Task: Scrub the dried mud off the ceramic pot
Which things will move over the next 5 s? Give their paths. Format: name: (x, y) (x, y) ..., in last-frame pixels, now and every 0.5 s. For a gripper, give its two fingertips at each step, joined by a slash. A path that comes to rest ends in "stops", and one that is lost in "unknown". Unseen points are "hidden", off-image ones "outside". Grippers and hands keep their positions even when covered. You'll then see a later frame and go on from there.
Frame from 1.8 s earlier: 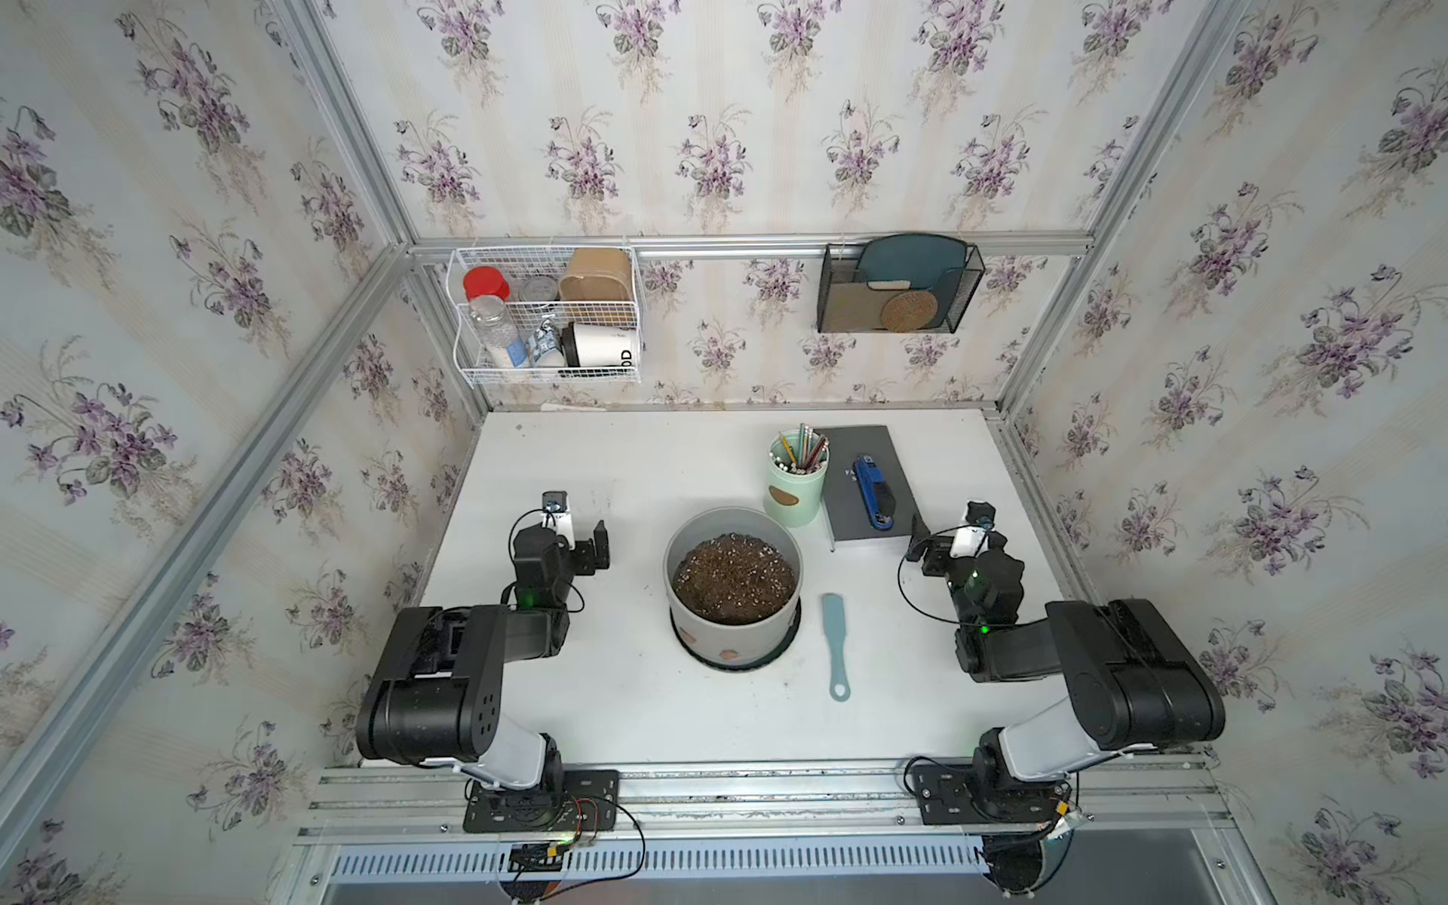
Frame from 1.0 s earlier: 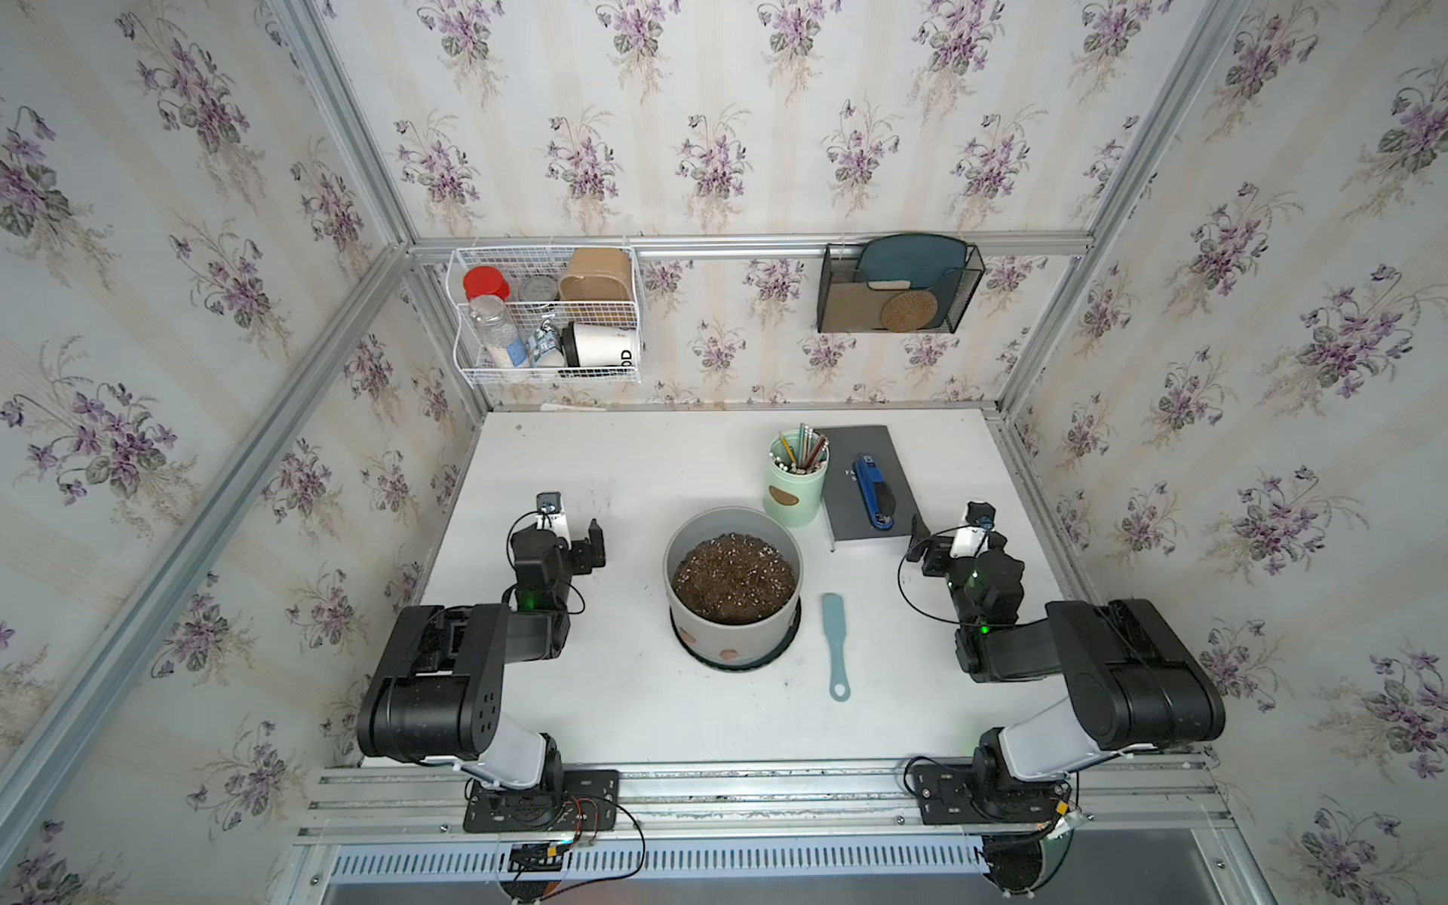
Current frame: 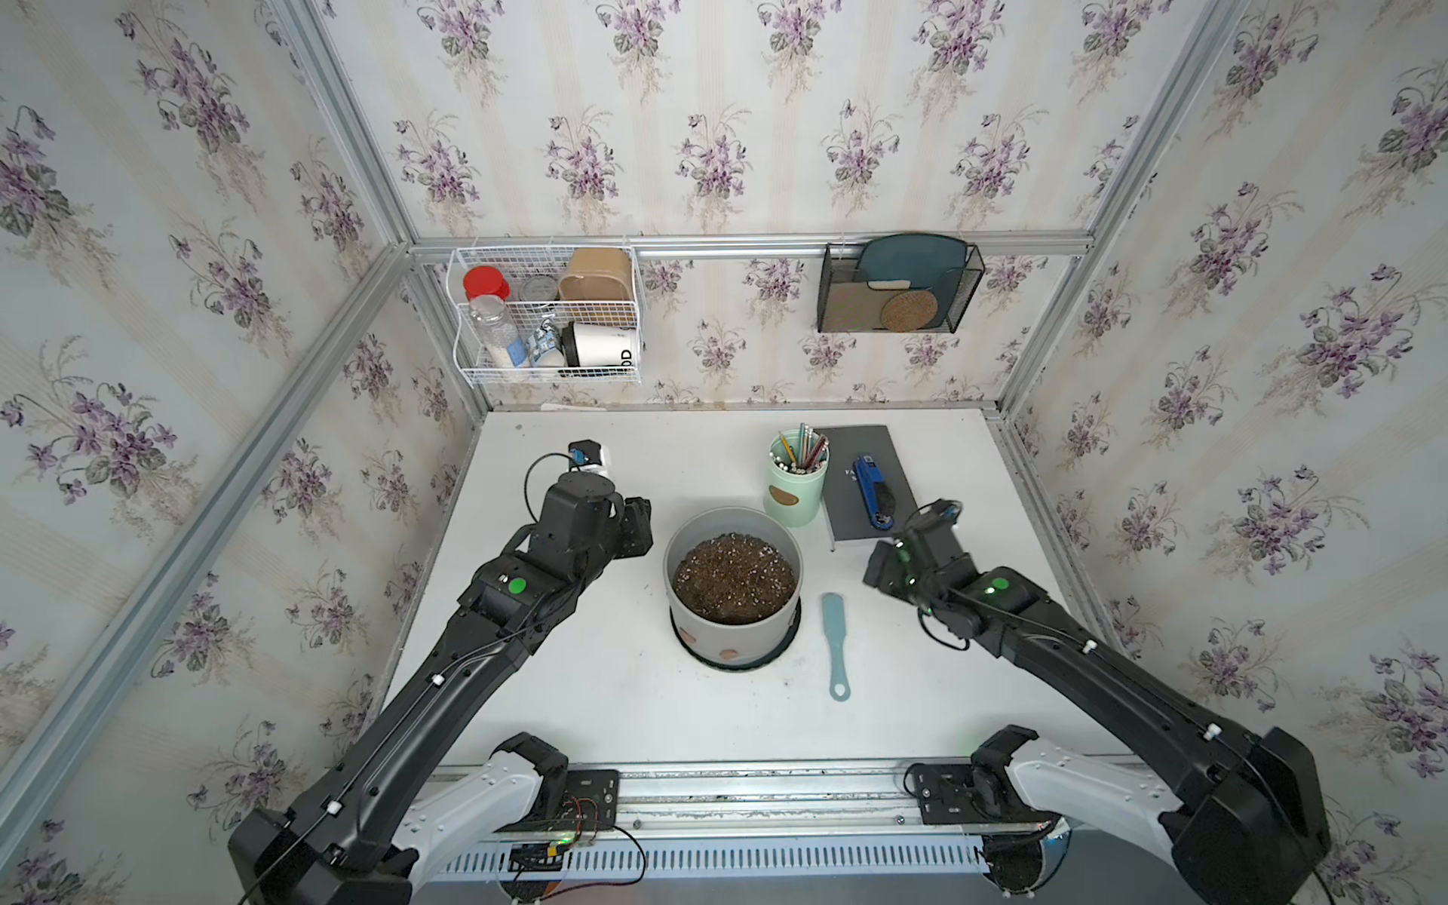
light blue scrub brush: (835, 640) (835, 640) (837, 637) (830, 617) (785, 537) (752, 488) (738, 487) (731, 486) (726, 491) (726, 491) (781, 541)
robot's left gripper: (615, 509)/(648, 505) (651, 505)/(667, 502) (654, 519)/(677, 515) (651, 504)/(687, 497) (712, 460)/(714, 449) (741, 442)/(727, 444) (754, 458)/(753, 461) (733, 454)/(740, 452) (723, 460)/(732, 452) (718, 465)/(727, 456) (658, 476)/(683, 468)
robot's right gripper: (875, 559)/(925, 578) (834, 653)/(863, 657) (830, 659)/(846, 661) (839, 621)/(848, 623) (788, 504)/(791, 503) (752, 510)/(750, 510) (741, 512)/(739, 512) (736, 506)/(736, 505) (726, 512)/(741, 509) (731, 515)/(733, 514) (816, 527)/(819, 527)

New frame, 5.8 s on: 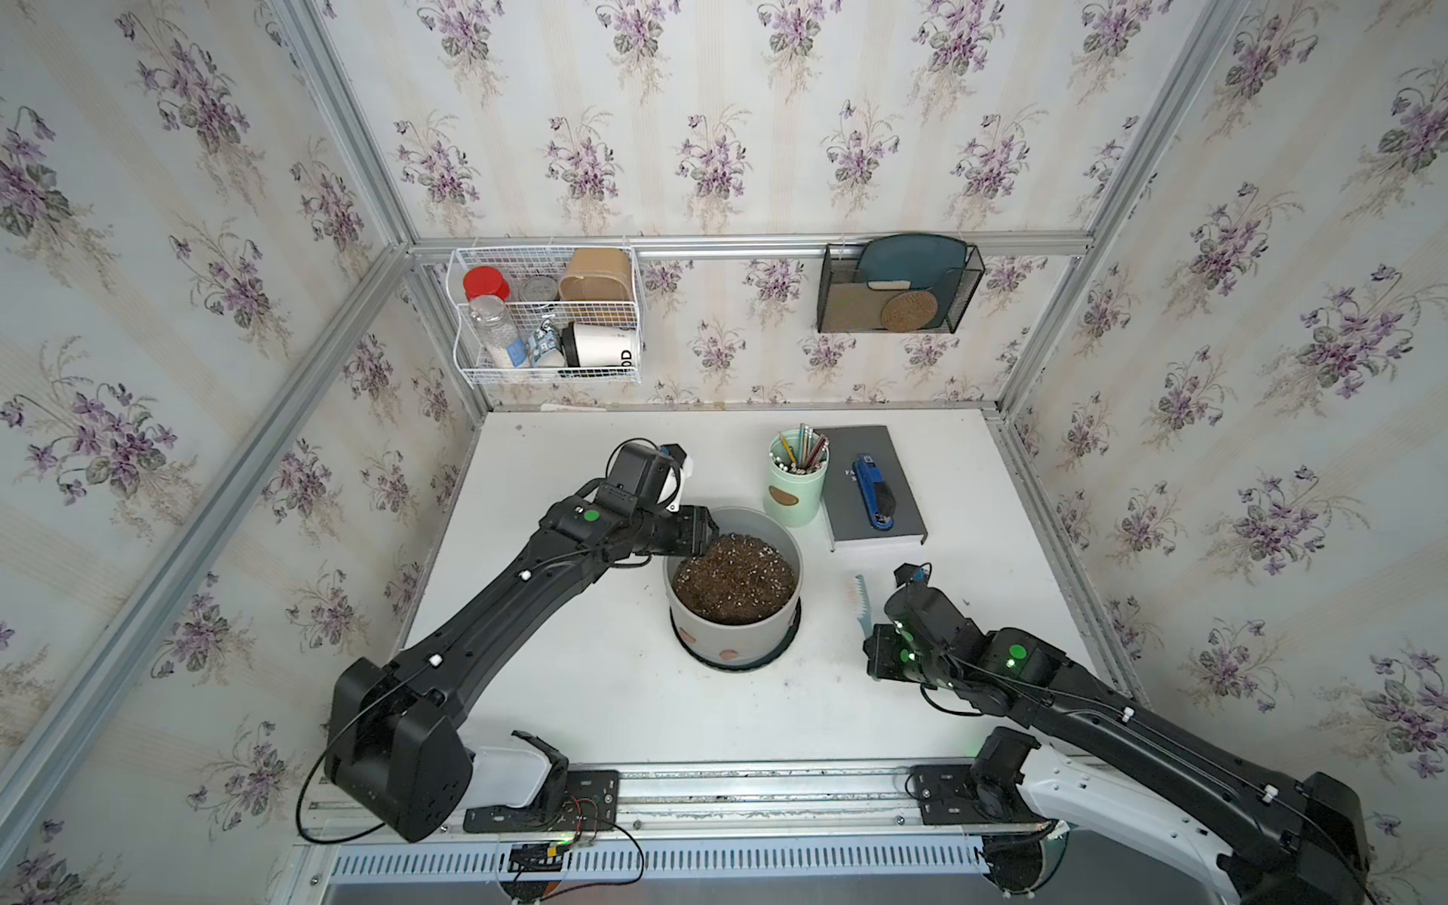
light blue scrub brush: (869, 620) (860, 619) (853, 622) (844, 624) (833, 621) (822, 614) (820, 629) (821, 627) (821, 622) stops
robot's left gripper: (687, 531)/(717, 532) (685, 520)/(716, 527) (687, 511)/(719, 522) (689, 522)/(694, 523) (662, 564)/(667, 566) (680, 556)/(685, 558) stops
robot's right gripper: (866, 646)/(869, 646) (860, 648)/(863, 648) (851, 647)/(854, 647) (844, 648)/(846, 649) (833, 646)/(835, 646) (825, 637)/(827, 637) (822, 650)/(824, 650) (822, 651)/(825, 651) (834, 645)/(837, 646) (824, 639)/(826, 639) (821, 634)/(824, 635)

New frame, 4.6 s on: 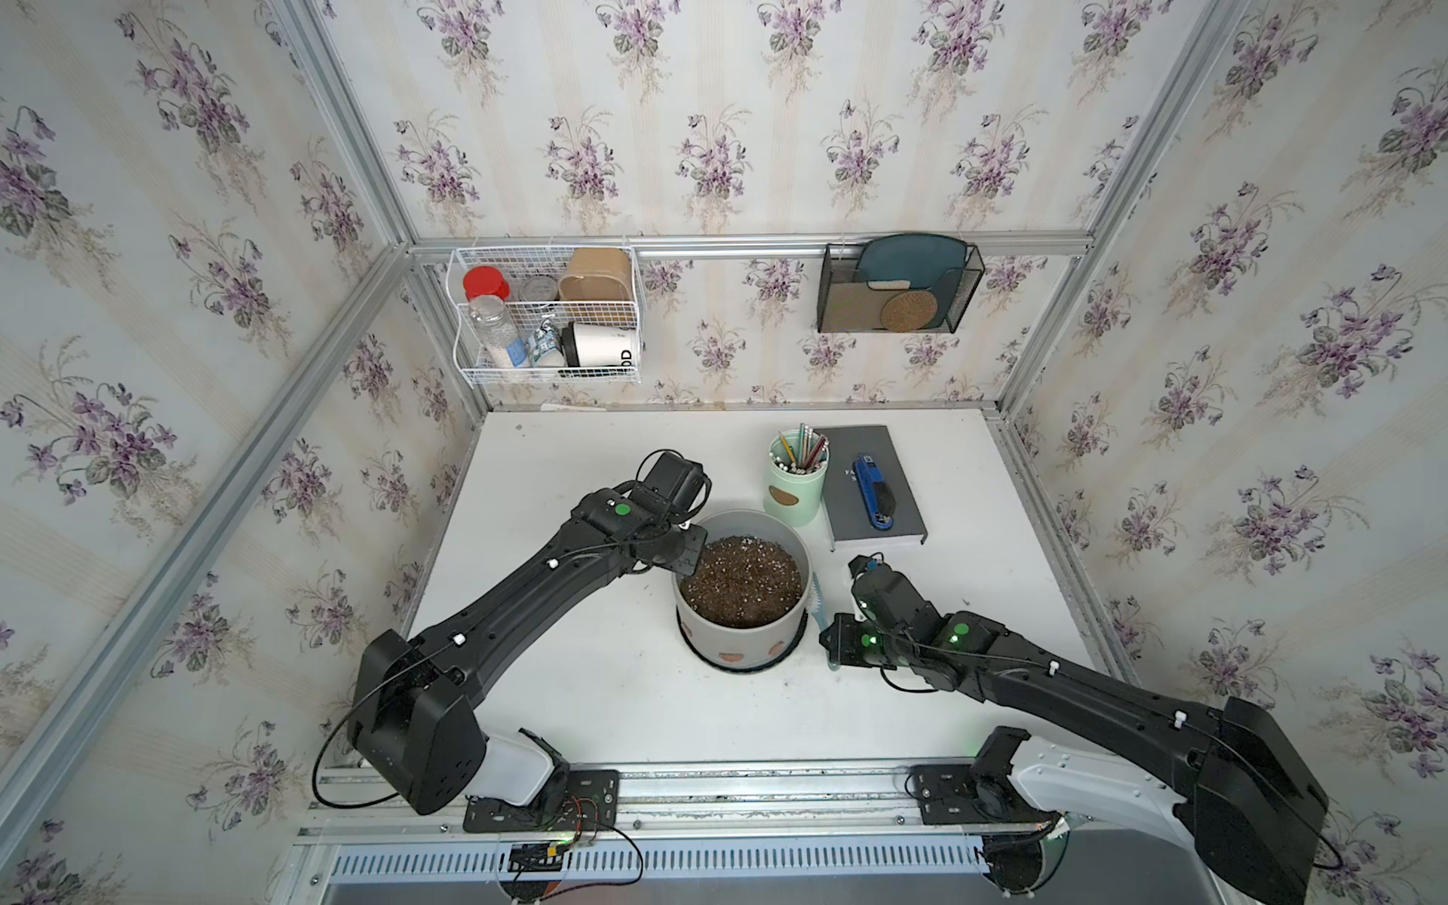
ceramic pot of soil with black saucer: (742, 591) (742, 591) (742, 591) (729, 587) (717, 590) (717, 591) (713, 593) (714, 586) stops
light blue scrub brush: (821, 615) (830, 615) (850, 614) (863, 615) (852, 617) (850, 619) (852, 619) (852, 620) (845, 628) (830, 635) (812, 634)
robot's left gripper: (678, 549)/(683, 550) (678, 548)/(683, 550) (678, 549)/(682, 550) (667, 550)/(672, 551) (658, 538)/(683, 545) (662, 550)/(666, 551) (648, 554)/(670, 558) (661, 537)/(673, 540) (648, 555)/(652, 555) stops
robot's right gripper: (822, 639)/(824, 639) (823, 633)/(825, 633) (846, 629)/(848, 629) (863, 641)/(866, 642) (850, 639)/(853, 639) (847, 643)/(850, 643) (848, 644)/(851, 644) (850, 643)/(853, 643) (844, 652)/(847, 653) (827, 660)/(829, 661) (811, 659)/(814, 659)

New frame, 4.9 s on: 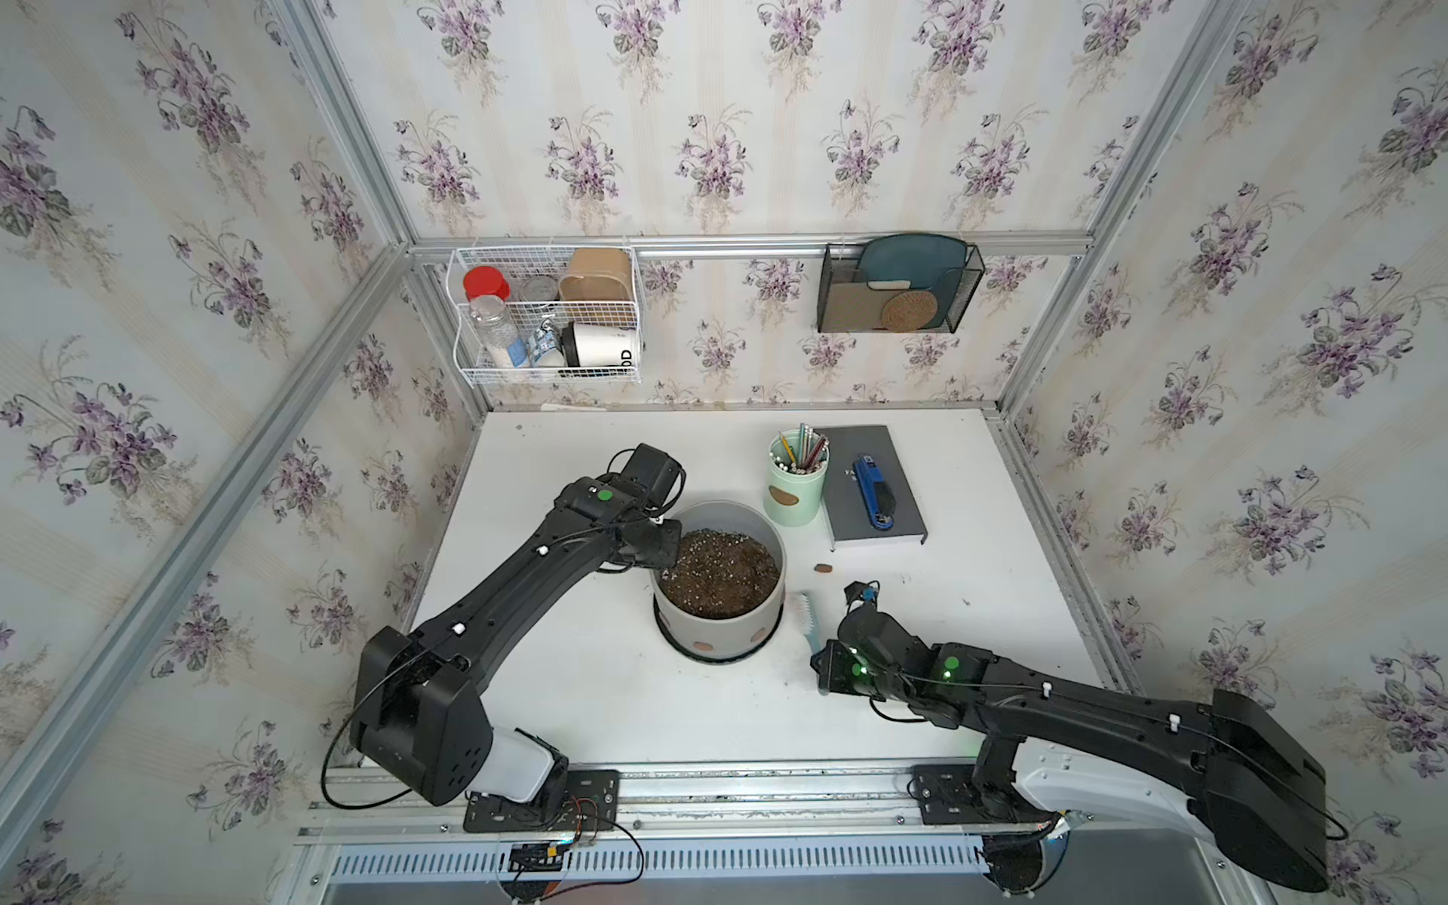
robot's right gripper: (813, 662)/(815, 662) (799, 640)/(802, 640) (805, 651)/(808, 651) (818, 657)/(820, 657) (798, 661)/(800, 661) (809, 660)/(812, 660) (801, 656)/(803, 656) (787, 649)/(789, 649) (783, 636)/(785, 637) (805, 634)/(807, 635) (849, 662)/(852, 662)

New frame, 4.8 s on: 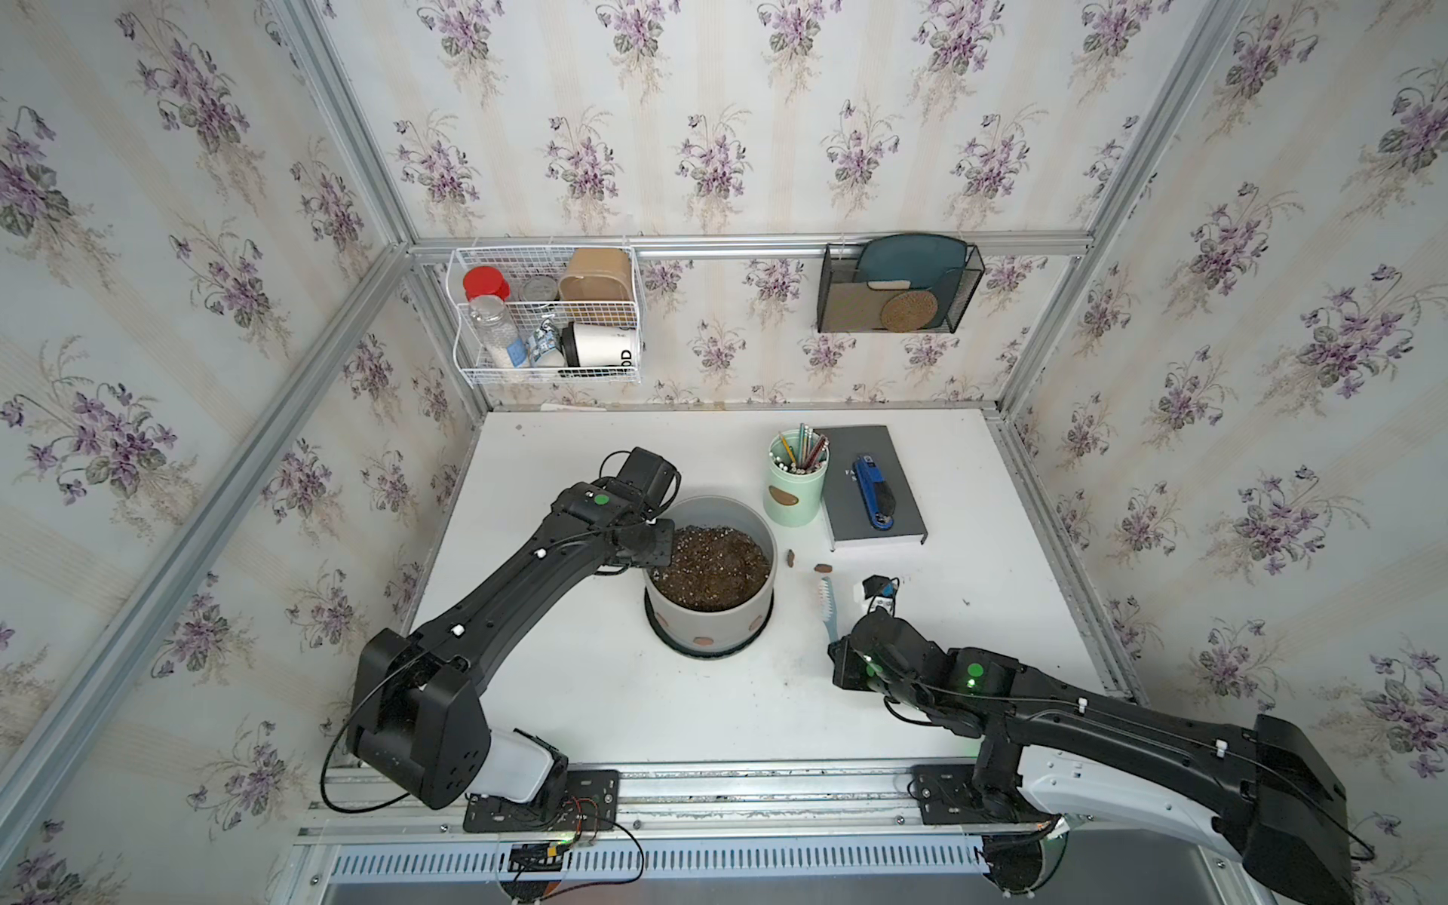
light blue scrub brush: (833, 627) (831, 629) (830, 631) (822, 631) (812, 631) (800, 624) (788, 616) stops
robot's right gripper: (831, 649)/(834, 650) (848, 659)/(851, 659) (830, 655)/(832, 655) (816, 655)/(819, 656) (812, 657)/(815, 657) (790, 640)/(793, 640) (770, 630)/(773, 630) (774, 629)/(776, 630) (783, 627)/(785, 627) (770, 628)/(772, 628) (782, 641)/(784, 641)

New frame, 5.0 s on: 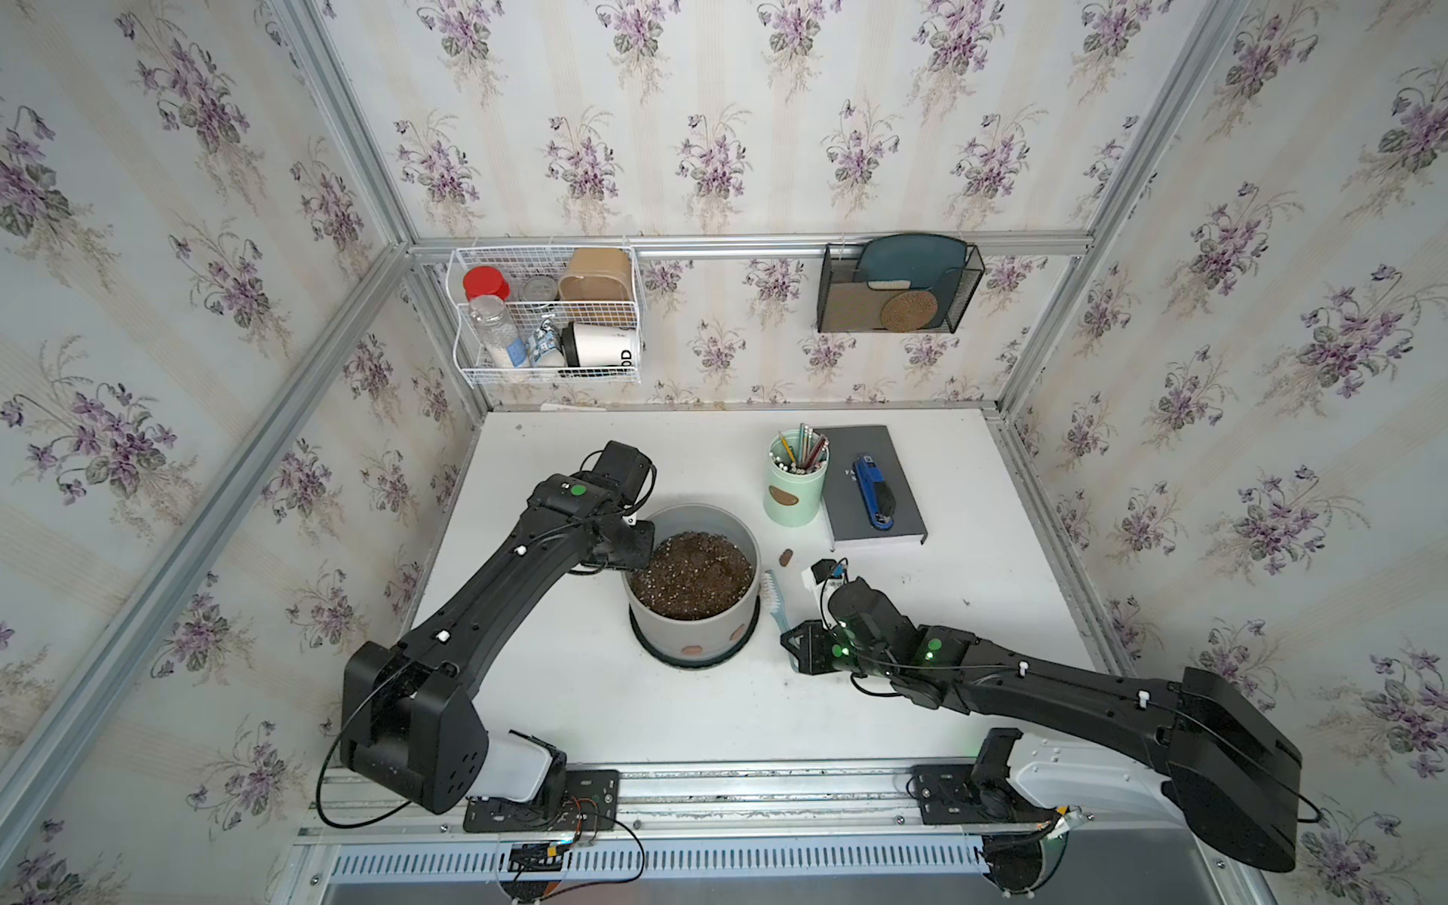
ceramic pot of soil with black saucer: (692, 586) (692, 586) (692, 584) (683, 577) stops
light blue scrub brush: (783, 618) (792, 620) (819, 631) (844, 609) (833, 620) (826, 622) (812, 618) (802, 608) (801, 579) (781, 591) (766, 602)
brown mud patch 3: (756, 602) (763, 588) (803, 613) (803, 613) (803, 613) (803, 613) (803, 613) (803, 613) hidden hidden hidden
robot's left gripper: (628, 558)/(633, 558) (626, 557)/(631, 557) (624, 557)/(628, 557) (616, 539)/(640, 538) (626, 528)/(647, 527) (614, 544)/(619, 543) stops
robot's right gripper: (782, 641)/(784, 641) (793, 642)/(795, 642) (820, 656)/(822, 655) (839, 630)/(841, 630) (831, 642)/(833, 642) (824, 645)/(826, 645) (812, 648)/(814, 648) (793, 636)/(795, 636) (805, 594)/(808, 594) (789, 621)/(792, 621) (761, 628)/(763, 628)

